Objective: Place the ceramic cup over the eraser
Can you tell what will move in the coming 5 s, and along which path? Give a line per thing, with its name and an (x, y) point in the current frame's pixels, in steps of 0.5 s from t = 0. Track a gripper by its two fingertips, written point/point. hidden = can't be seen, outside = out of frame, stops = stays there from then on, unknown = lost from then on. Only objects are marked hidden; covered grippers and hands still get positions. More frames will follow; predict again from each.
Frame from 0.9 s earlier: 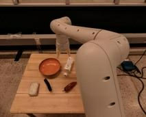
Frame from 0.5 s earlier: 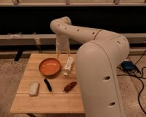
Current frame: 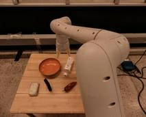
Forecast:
robot's right gripper: (57, 58)/(70, 56) (57, 58)/(70, 56) (57, 58)/(70, 56) (58, 58)/(70, 56) (69, 56)/(82, 55) (78, 61)/(91, 62) (86, 65)/(99, 66) (87, 68)/(99, 70) (86, 68)/(98, 71) (85, 69)/(97, 71) (86, 71)/(97, 72)

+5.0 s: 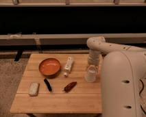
white ceramic cup: (91, 75) (92, 75) (89, 71) (76, 61) (60, 64) (50, 71) (49, 76) (49, 78) (49, 78) (51, 79) (51, 79)
robot's right gripper: (86, 71)/(97, 72) (91, 72)/(94, 72) (89, 68)/(90, 68) (76, 59)/(77, 58) (60, 60)/(61, 60) (46, 69)/(47, 68) (46, 73)/(47, 73) (48, 76)/(49, 75) (47, 75)/(48, 74) (47, 77)/(51, 74) (45, 80)/(57, 72)

